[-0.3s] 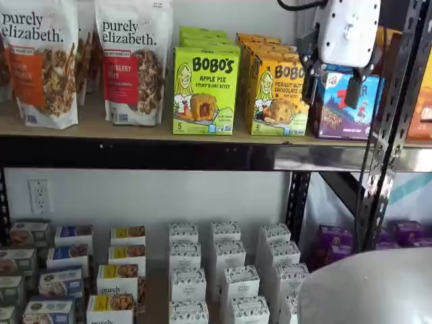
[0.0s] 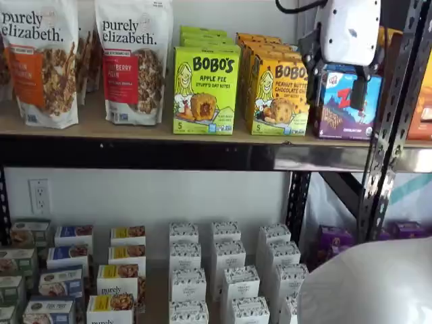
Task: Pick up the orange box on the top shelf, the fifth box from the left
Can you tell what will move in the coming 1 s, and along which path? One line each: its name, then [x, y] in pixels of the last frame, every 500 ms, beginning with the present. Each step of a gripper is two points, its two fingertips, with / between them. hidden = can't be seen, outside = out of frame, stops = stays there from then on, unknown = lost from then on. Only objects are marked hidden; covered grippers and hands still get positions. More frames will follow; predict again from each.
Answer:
robot gripper: [311, 101]/[356, 109] [307, 101]/[351, 107] [298, 92]/[340, 96]

